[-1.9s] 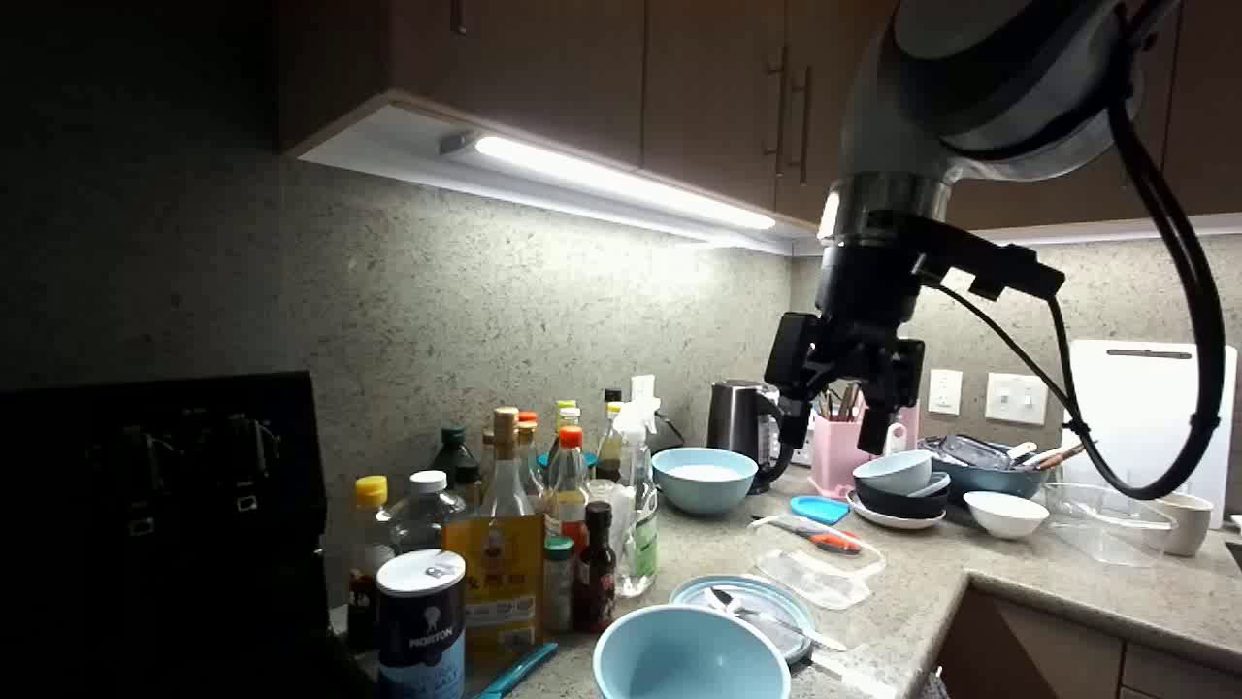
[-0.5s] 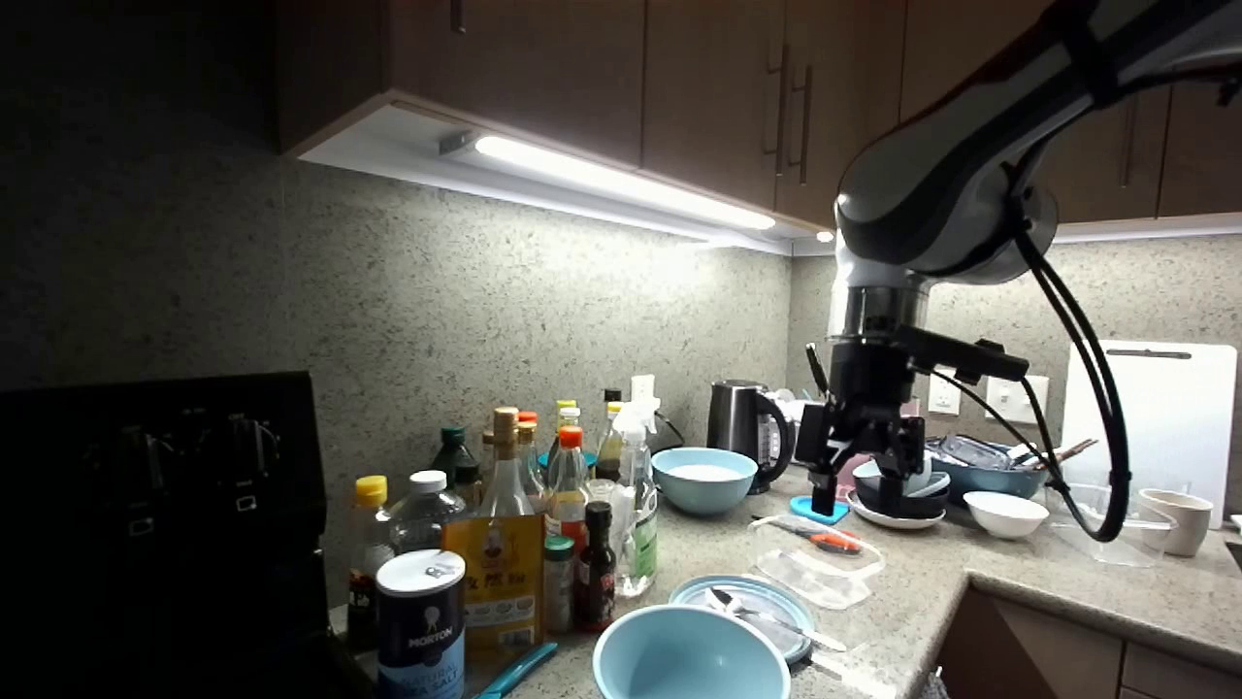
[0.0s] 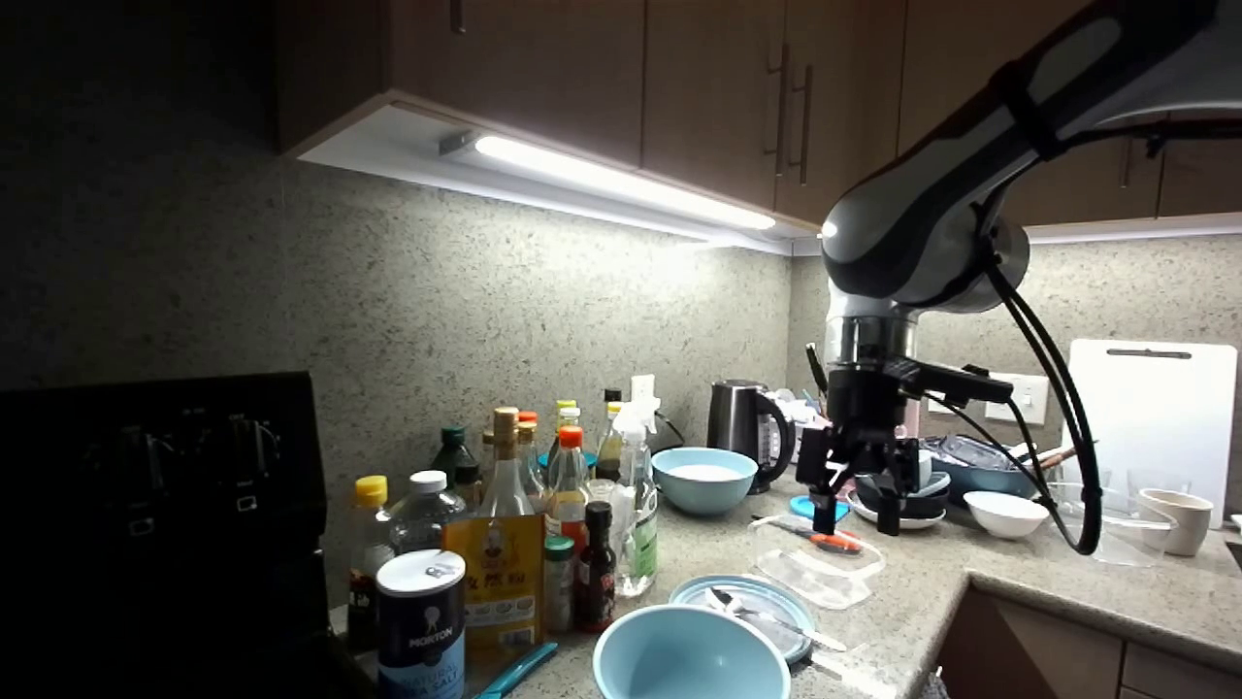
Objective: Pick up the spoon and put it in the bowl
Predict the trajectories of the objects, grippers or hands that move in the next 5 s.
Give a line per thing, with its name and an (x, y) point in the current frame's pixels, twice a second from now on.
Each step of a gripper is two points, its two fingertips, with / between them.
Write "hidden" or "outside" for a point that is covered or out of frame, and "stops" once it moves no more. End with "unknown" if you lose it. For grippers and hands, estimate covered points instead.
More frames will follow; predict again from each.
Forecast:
gripper: (887, 535)/(827, 535) (874, 535)/(815, 535) (823, 537)/(771, 543) (804, 558)/(753, 565) (801, 559)/(750, 566) (802, 577)/(749, 587) (807, 582)/(755, 597) (814, 606)/(759, 623) (786, 599)/(737, 626) (791, 604)/(742, 632) (792, 613)/(758, 631)

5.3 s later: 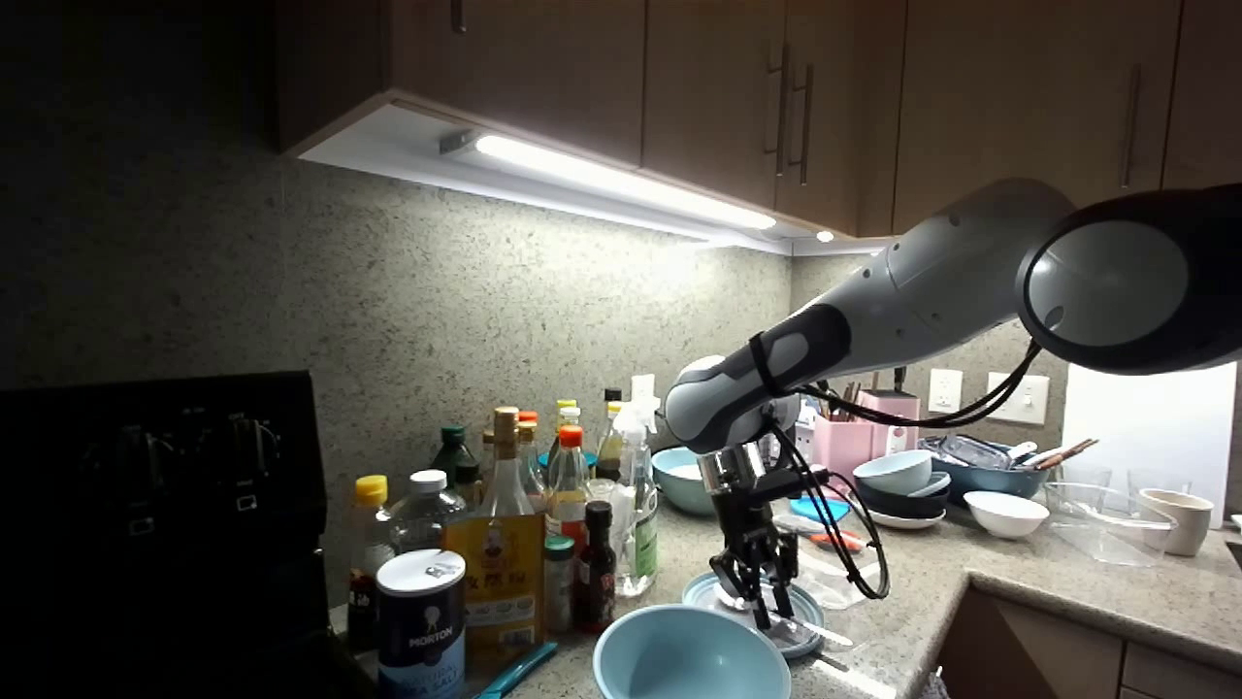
metal spoon: (780, 617) (772, 623) (760, 616) (735, 591) (725, 561) (721, 531) (723, 547) (733, 550) (733, 609) (737, 642) (727, 660)
gripper: (788, 617)/(766, 627) (778, 624)/(773, 626) (762, 620)/(755, 621) (733, 589)/(726, 589) (730, 562)/(723, 561) (724, 514)/(717, 512) (734, 546)/(727, 544) (740, 530)/(732, 528) (732, 603)/(723, 602) (733, 614)/(723, 613) (729, 673)/(720, 675)

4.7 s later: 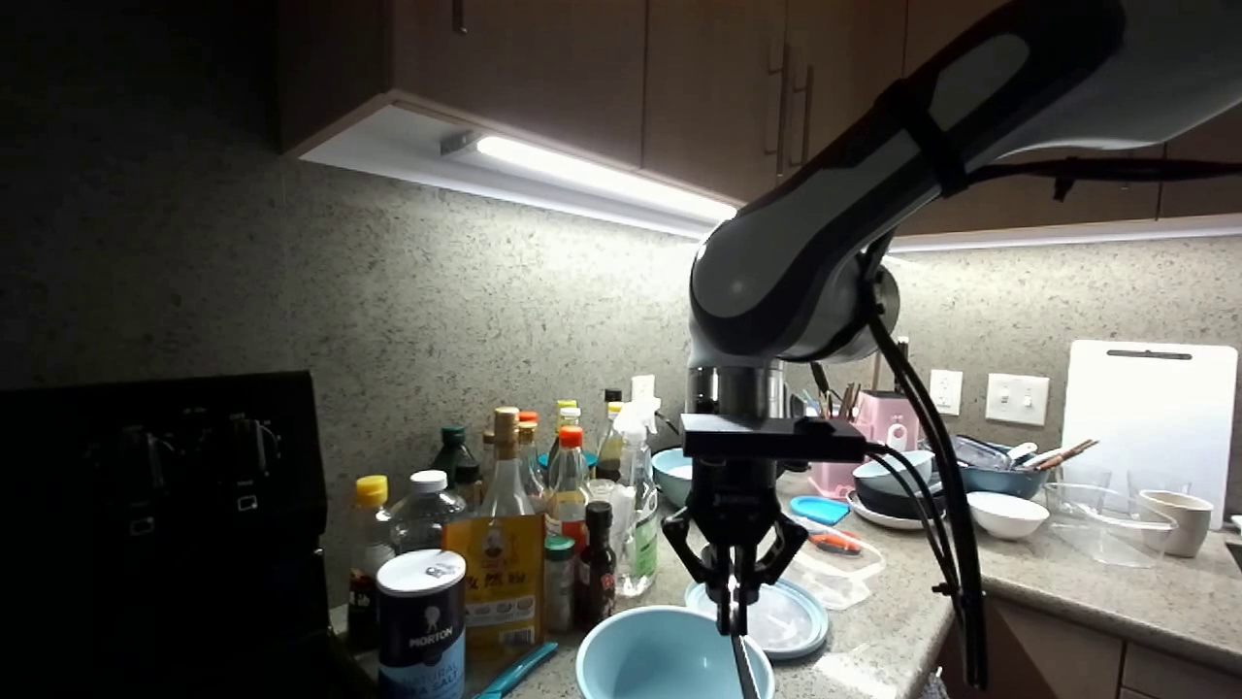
metal spoon: (739, 649) (721, 666) (715, 675) (718, 664) (718, 662) (714, 674) (701, 686) (683, 691) hidden hidden hidden
gripper: (738, 632)/(727, 631) (726, 679)/(717, 682) (748, 686)/(740, 689) (759, 651)/(752, 655) (720, 668)/(713, 672) (725, 686)/(718, 690) (739, 682)/outside (746, 663)/(683, 697) (717, 656)/(646, 681) (706, 627)/(633, 635) (753, 615)/(675, 612)

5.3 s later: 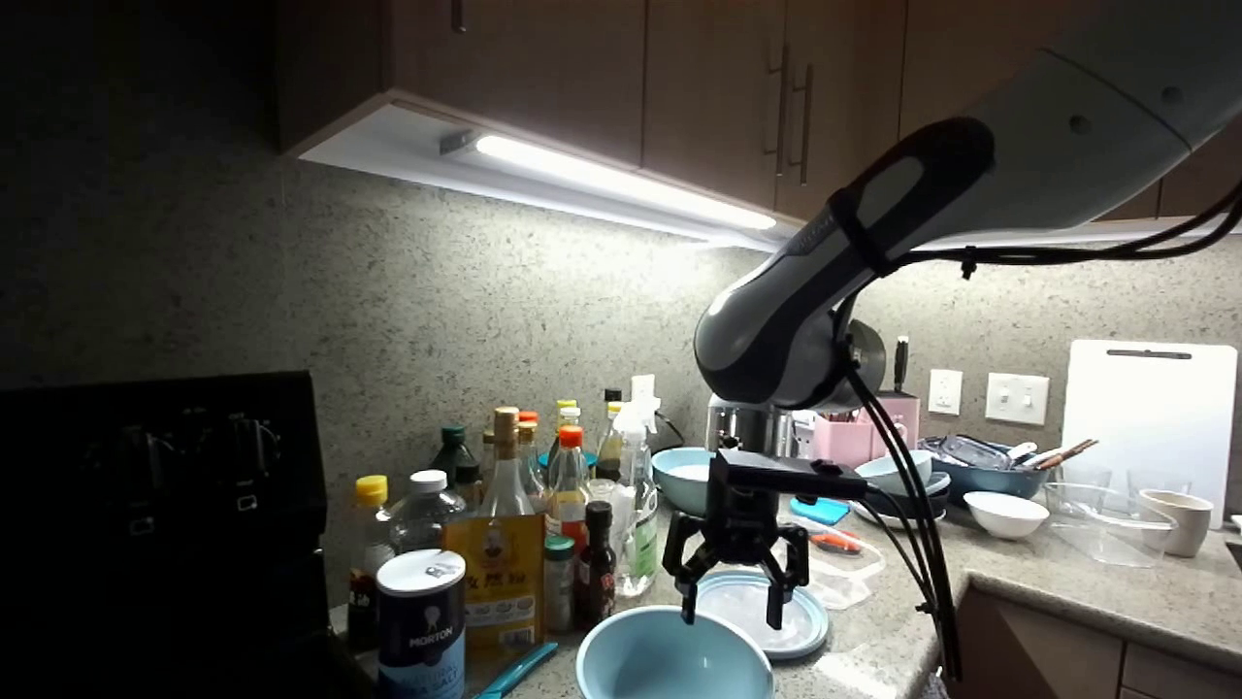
gripper: (771, 627)/(691, 622) (883, 605)/(812, 631) (913, 587)/(846, 618) (924, 537)/(886, 585) (916, 533)/(882, 581) (907, 489)/(865, 525) (896, 485)/(848, 511) (858, 479)/(809, 499) (845, 481)/(796, 500) (848, 495)/(801, 516) (877, 520)/(832, 539)

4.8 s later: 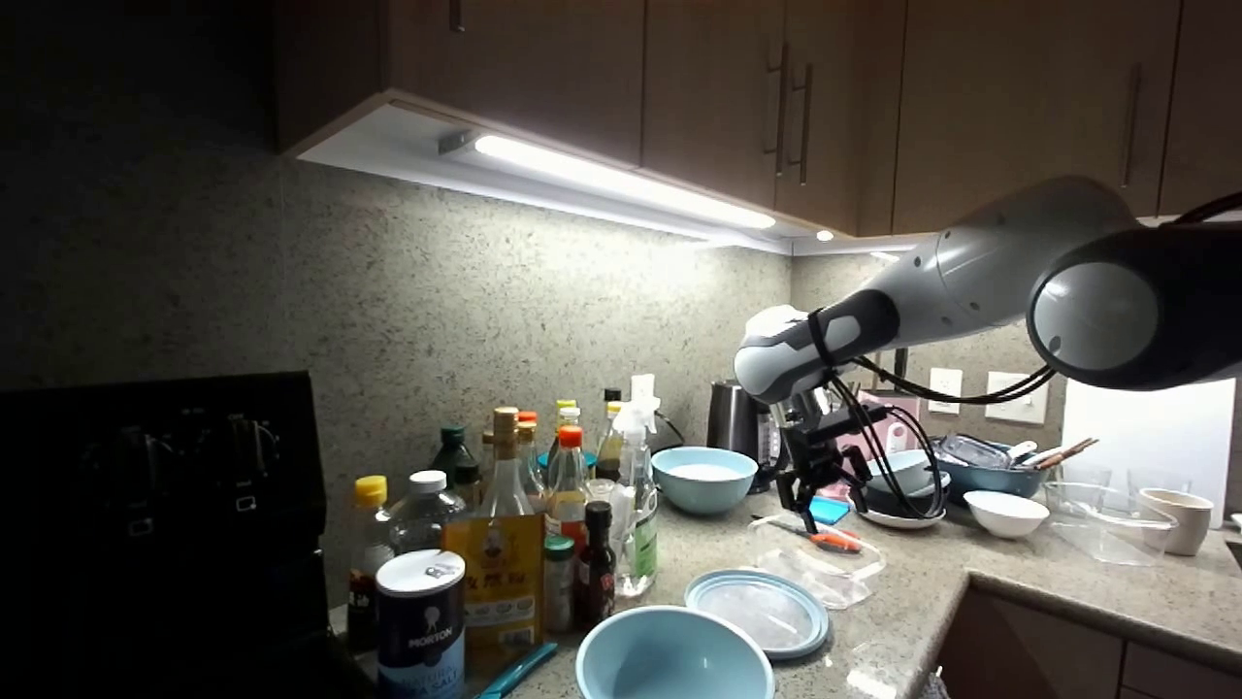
clear rectangular container: (815, 561) (822, 561) (834, 561) (838, 561) (838, 561) (838, 561) (839, 561) stops
gripper: (861, 513)/(815, 532) (897, 525)/(857, 543) (902, 534)/(883, 542) (912, 512)/(882, 530) (907, 462)/(862, 481) (906, 464)/(861, 484) (907, 501)/(868, 521) (931, 536)/(897, 555) (926, 547)/(910, 557) (908, 537)/(889, 556) (908, 557)/(894, 575)

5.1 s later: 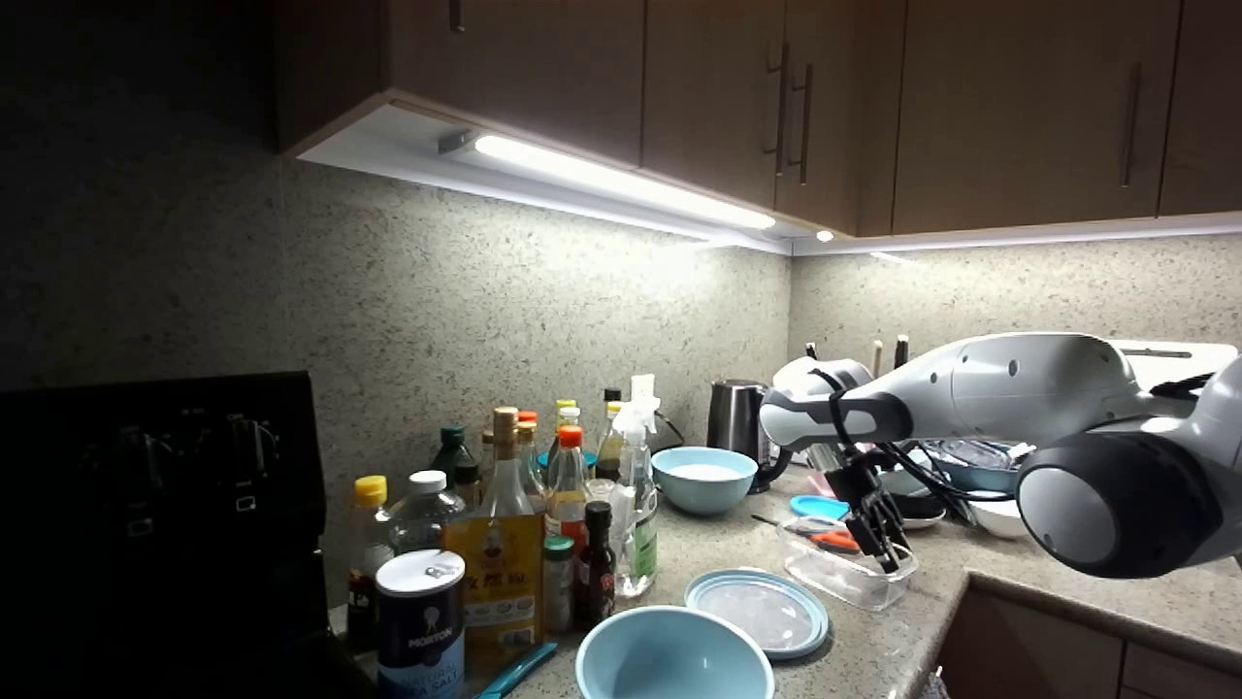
round blue-rimmed lid: (757, 614) (757, 614) (757, 614) (755, 613) (744, 612) (735, 611) stops
clear rectangular container: (848, 565) (864, 575) (866, 575) (862, 574) (843, 582) (825, 583) (804, 555) (796, 543) (795, 545) stops
gripper: (908, 558)/(896, 576) (922, 568)/(915, 574) (938, 570)/(933, 572) (923, 572)/(917, 575) (906, 578)/(900, 580) (878, 577)/(872, 577) (840, 565)/(834, 565) (837, 564)/(832, 563) (827, 565)/(822, 564) (832, 588)/(814, 587) (838, 581)/(798, 578)

